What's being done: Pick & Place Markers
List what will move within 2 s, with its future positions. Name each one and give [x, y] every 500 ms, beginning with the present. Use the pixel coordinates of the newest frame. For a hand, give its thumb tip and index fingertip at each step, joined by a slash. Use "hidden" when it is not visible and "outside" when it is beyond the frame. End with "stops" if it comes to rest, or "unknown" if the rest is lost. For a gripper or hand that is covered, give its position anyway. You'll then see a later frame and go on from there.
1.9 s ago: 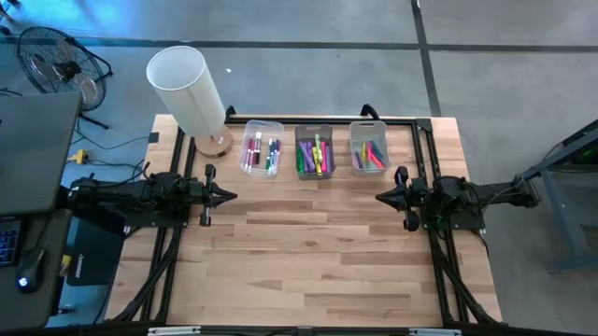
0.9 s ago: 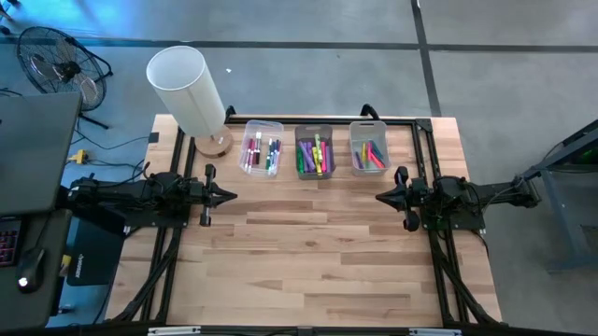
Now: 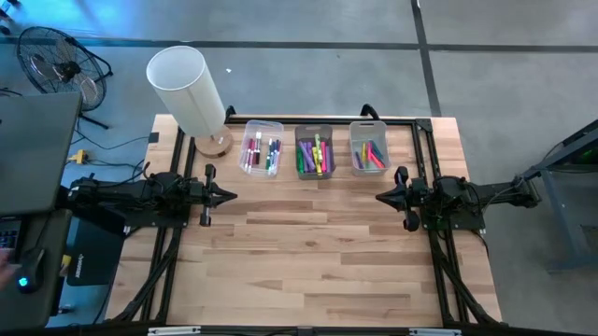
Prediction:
human hand: [0, 266]/[7, 251] [8, 269]/[21, 251] [13, 267]/[28, 247] stops

